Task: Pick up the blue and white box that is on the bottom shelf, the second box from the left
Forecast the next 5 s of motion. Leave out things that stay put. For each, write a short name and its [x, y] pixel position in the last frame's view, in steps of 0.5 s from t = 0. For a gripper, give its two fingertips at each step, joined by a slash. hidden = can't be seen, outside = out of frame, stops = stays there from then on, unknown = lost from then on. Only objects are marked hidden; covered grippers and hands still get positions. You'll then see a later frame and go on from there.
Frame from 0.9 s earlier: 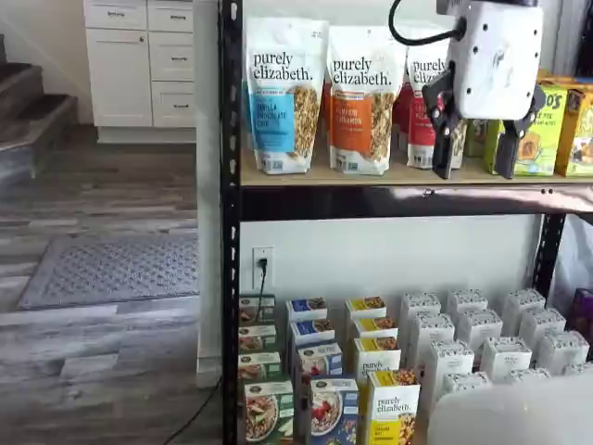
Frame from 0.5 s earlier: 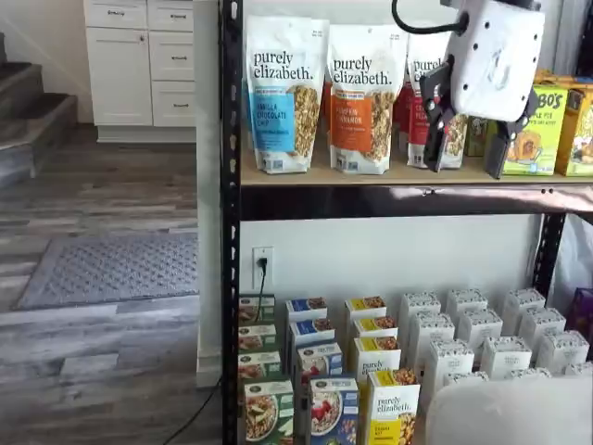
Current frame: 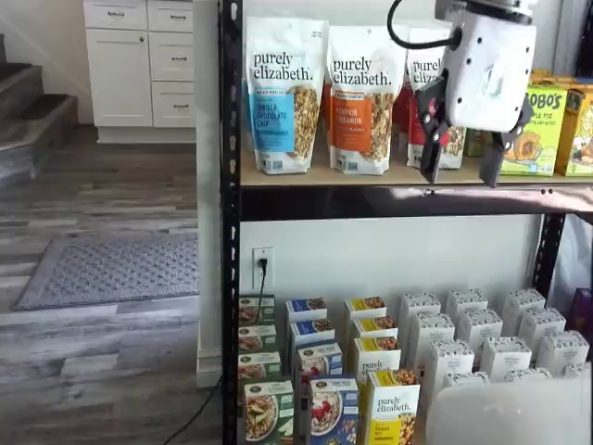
robot gripper: [429, 183]/[490, 187] [414, 211]/[472, 213] [400, 244]/[454, 244] [386, 276]/[439, 276] [372, 308]/[423, 307] [360, 328]/[409, 327] [353, 345]/[399, 346] [346, 361]/[391, 362] [339, 374]/[383, 373] [333, 388]/[376, 385] [328, 397]/[370, 393]

